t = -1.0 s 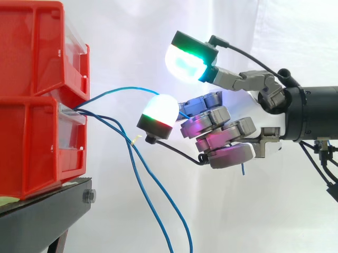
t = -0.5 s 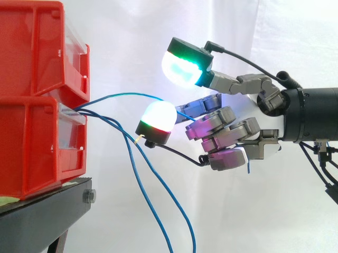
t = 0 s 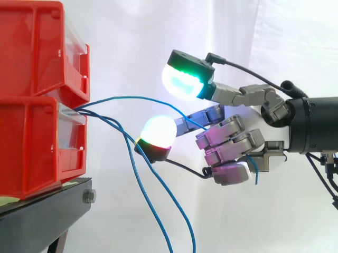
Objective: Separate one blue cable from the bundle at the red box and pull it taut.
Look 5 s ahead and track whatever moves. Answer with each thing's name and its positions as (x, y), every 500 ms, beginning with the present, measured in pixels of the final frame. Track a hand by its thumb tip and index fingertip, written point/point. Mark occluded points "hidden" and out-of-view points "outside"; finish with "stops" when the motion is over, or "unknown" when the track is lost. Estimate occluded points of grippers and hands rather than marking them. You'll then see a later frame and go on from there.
blue cable: (174, 108) (173, 106) (173, 108) (171, 94) (170, 95) (168, 83) (166, 74) (169, 73) (176, 84) (183, 95) (200, 76)
five-fingered robot hand: (180, 86)/(161, 126) (180, 96)/(164, 125) (185, 98)/(171, 124) (181, 87)/(167, 106) (181, 88)/(166, 106) (181, 79)/(165, 95) (182, 71)/(164, 86) (185, 70)/(166, 85) (194, 82)/(176, 97) (204, 95)/(186, 110) (233, 75)/(217, 94)

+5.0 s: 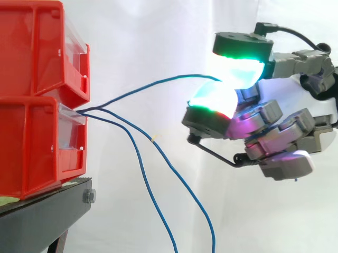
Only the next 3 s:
blue cable: (200, 76) (212, 127) (201, 85) (196, 59) (195, 53) stops
five-fingered robot hand: (233, 75)/(217, 94) (263, 123)/(251, 147) (240, 87)/(222, 104) (231, 62)/(211, 79) (230, 57)/(209, 74) stops

